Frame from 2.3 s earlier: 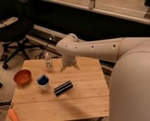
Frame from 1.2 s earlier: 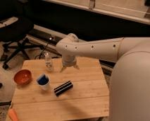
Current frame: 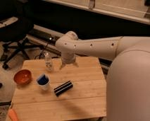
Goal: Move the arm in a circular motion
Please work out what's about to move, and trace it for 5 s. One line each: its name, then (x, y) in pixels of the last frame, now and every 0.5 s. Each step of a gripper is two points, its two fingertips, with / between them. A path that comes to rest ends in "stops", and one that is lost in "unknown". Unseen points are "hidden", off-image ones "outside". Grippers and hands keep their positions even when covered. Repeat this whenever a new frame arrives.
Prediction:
robot's right gripper: (60, 68)/(76, 65) (58, 51)/(73, 49) (78, 49)/(93, 48) (93, 57)/(109, 58) (90, 64)/(107, 66) (83, 73)/(101, 76) (63, 76)/(80, 75) (50, 69)/(67, 66) (48, 55)/(63, 50) (60, 48)/(74, 43) (83, 53)/(98, 51)

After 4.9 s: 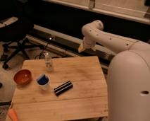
robot's right gripper: (78, 51)/(92, 49) (92, 61)/(108, 60) (89, 78)/(106, 76) (71, 81)/(87, 77) (49, 70)/(65, 63) (49, 56)/(62, 47) (64, 46)/(77, 40) (85, 51)/(99, 48) (95, 63)/(111, 61) (83, 78)/(100, 74) (59, 80)/(76, 72)

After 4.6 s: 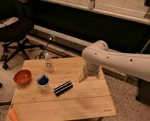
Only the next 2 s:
robot's right gripper: (79, 80)/(96, 76) (54, 77)/(70, 69) (42, 59)/(55, 50) (65, 47)/(78, 42) (90, 54)/(105, 53)

